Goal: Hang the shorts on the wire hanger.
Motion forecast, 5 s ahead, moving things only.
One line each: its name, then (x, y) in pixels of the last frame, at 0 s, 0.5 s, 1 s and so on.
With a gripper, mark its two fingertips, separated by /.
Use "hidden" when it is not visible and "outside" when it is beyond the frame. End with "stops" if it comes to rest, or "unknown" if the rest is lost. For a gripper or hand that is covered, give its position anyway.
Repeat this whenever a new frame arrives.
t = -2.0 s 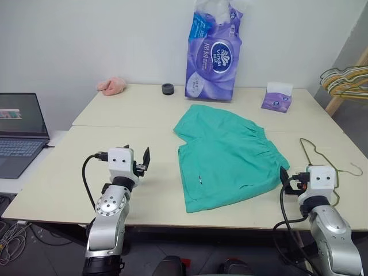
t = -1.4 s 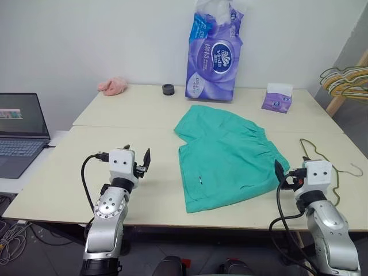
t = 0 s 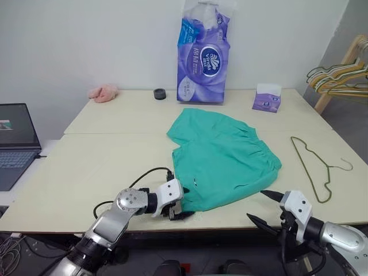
green shorts: (220, 160) (217, 157) (215, 154) (212, 151) (211, 165) (210, 180) (210, 189) (207, 190) (205, 191) stops
olive wire hanger: (317, 168) (316, 167) (315, 167) (313, 166) (314, 165) (315, 164) (317, 163) (314, 162) (311, 162) (310, 163) (274, 160)
left gripper: (190, 191)/(195, 212) (185, 189)/(190, 204) (179, 187)/(184, 195) (173, 183)/(176, 187) (171, 203)/(172, 214) (169, 222)/(168, 240) (173, 221)/(171, 250) (187, 199)/(188, 229) (202, 177)/(205, 207) (213, 159)/(218, 190) (199, 160)/(204, 186)
right gripper: (247, 213)/(260, 191) (250, 197)/(259, 181) (253, 180)/(257, 172) (255, 170)/(255, 168) (261, 190)/(259, 181) (267, 209)/(263, 195) (278, 214)/(267, 196) (292, 203)/(290, 189) (306, 192)/(313, 183) (318, 183)/(328, 179) (292, 172)/(299, 168)

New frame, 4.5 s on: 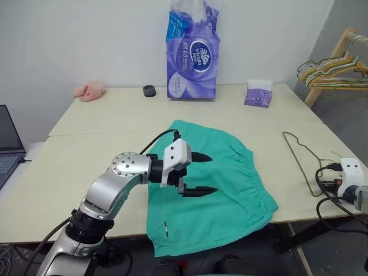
olive wire hanger: (310, 163) (274, 160) (238, 157) (209, 156) (208, 156) (212, 159) (217, 163) (223, 167) (220, 171) (228, 166) (249, 164)
left gripper: (213, 159)/(218, 190) (199, 160)/(204, 186) (184, 161)/(189, 183) (175, 163)/(178, 181) (177, 182)/(178, 187) (178, 180)/(180, 184) (182, 178)/(183, 182) (185, 176)/(186, 180) (186, 177)/(187, 182) (183, 163)/(185, 172) (179, 144)/(184, 157)
right gripper: (318, 183)/(328, 179) (292, 172)/(299, 168) (267, 160)/(269, 157) (244, 151)/(244, 148) (243, 151)/(243, 148) (248, 163)/(249, 154) (254, 178)/(255, 161) (259, 193)/(262, 169) (256, 188)/(256, 180) (260, 191)/(260, 188) (274, 199)/(275, 197)

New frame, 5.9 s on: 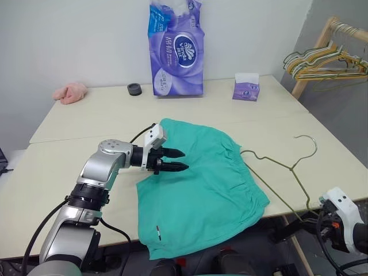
green shorts: (196, 189) (194, 189) (194, 189) (194, 189) (192, 188) (190, 188) (188, 187) (186, 192) stops
olive wire hanger: (285, 178) (270, 185) (267, 173) (264, 174) (251, 166) (236, 155) (221, 144) (211, 154) (206, 158) (206, 158) (207, 155)
left gripper: (186, 155)/(189, 167) (185, 153)/(189, 165) (186, 152)/(189, 165) (184, 149)/(189, 161) (184, 136)/(189, 151) (184, 120)/(190, 139) (184, 104)/(191, 126) (184, 137)/(185, 162) (184, 156)/(185, 168) (184, 163)/(186, 165) (184, 161)/(186, 163)
right gripper: (298, 223)/(300, 220) (287, 225)/(289, 222) (287, 212)/(288, 209) (283, 213)/(284, 210) (271, 203)/(272, 201) (258, 190)/(258, 188) (244, 177)/(245, 175) (243, 178)/(244, 175) (243, 178)/(244, 175) (244, 180)/(248, 176) (247, 189)/(257, 181)

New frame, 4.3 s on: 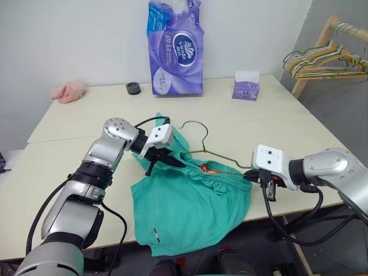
green shorts: (185, 195) (185, 194) (186, 193) (188, 195) (191, 197) (194, 195) (200, 192) (200, 189) (204, 190) (206, 191) (206, 193)
olive wire hanger: (205, 159) (206, 156) (207, 154) (202, 157) (197, 160) (196, 166) (203, 165) (208, 169) (211, 171) stops
left gripper: (184, 163)/(186, 166) (184, 161)/(186, 164) (184, 160)/(186, 163) (179, 163)/(180, 166) (174, 166)/(175, 168) (171, 169)/(172, 171) (176, 168)/(177, 170) (180, 171)/(180, 174) (182, 173)/(183, 176) (185, 173)/(186, 176) (187, 172)/(188, 174)
right gripper: (243, 177)/(244, 174) (246, 185)/(253, 179) (241, 191)/(254, 183) (245, 191)/(252, 186) (249, 190)/(250, 188) (250, 188)/(251, 186) (246, 179)/(247, 177) (231, 183)/(235, 173) (239, 195)/(250, 172) (239, 196)/(249, 176) (235, 190)/(239, 183)

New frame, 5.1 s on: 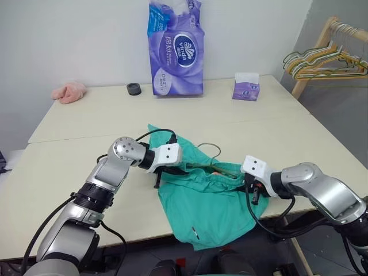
green shorts: (206, 193) (214, 195) (218, 195) (222, 198) (232, 201) (237, 203) (236, 203) (234, 201) stops
olive wire hanger: (211, 172) (217, 169) (220, 167) (225, 169) (236, 172) (238, 173) (236, 171) (233, 171) (232, 171) (233, 170) (235, 168)
left gripper: (187, 171)/(189, 174) (178, 152)/(179, 163) (177, 152)/(181, 168) (177, 156)/(179, 166) (175, 158)/(176, 161) (176, 157)/(177, 162) (178, 157)/(180, 164) (179, 159)/(182, 168) (183, 168)/(185, 171) (184, 161)/(186, 168) (184, 155)/(187, 166)
right gripper: (236, 189)/(238, 186) (241, 191)/(244, 188) (245, 192)/(247, 189) (250, 196)/(252, 192) (261, 201)/(264, 197) (267, 201)/(269, 198) (265, 199)/(267, 196) (263, 198)/(265, 195) stops

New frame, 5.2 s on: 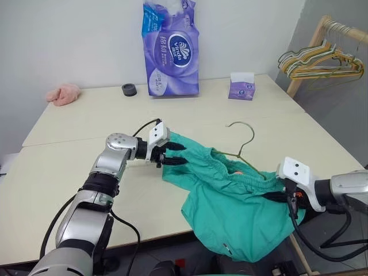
green shorts: (233, 199) (277, 183) (320, 166) (352, 160) (359, 167) (362, 172) (362, 175) (356, 168) (350, 167) (347, 221) (359, 251)
left gripper: (186, 148)/(188, 162) (240, 134)/(244, 151) (293, 120)/(299, 139) (332, 107)/(340, 130) (342, 101)/(350, 124) (355, 104)/(361, 128) (361, 111)/(365, 135) (354, 116)/(358, 140) (313, 118)/(318, 139) (196, 125)/(208, 133) (141, 135)/(158, 136)
right gripper: (261, 195)/(263, 192) outside outside outside outside outside outside outside outside (250, 127)/(278, 117) (225, 137)/(247, 129)

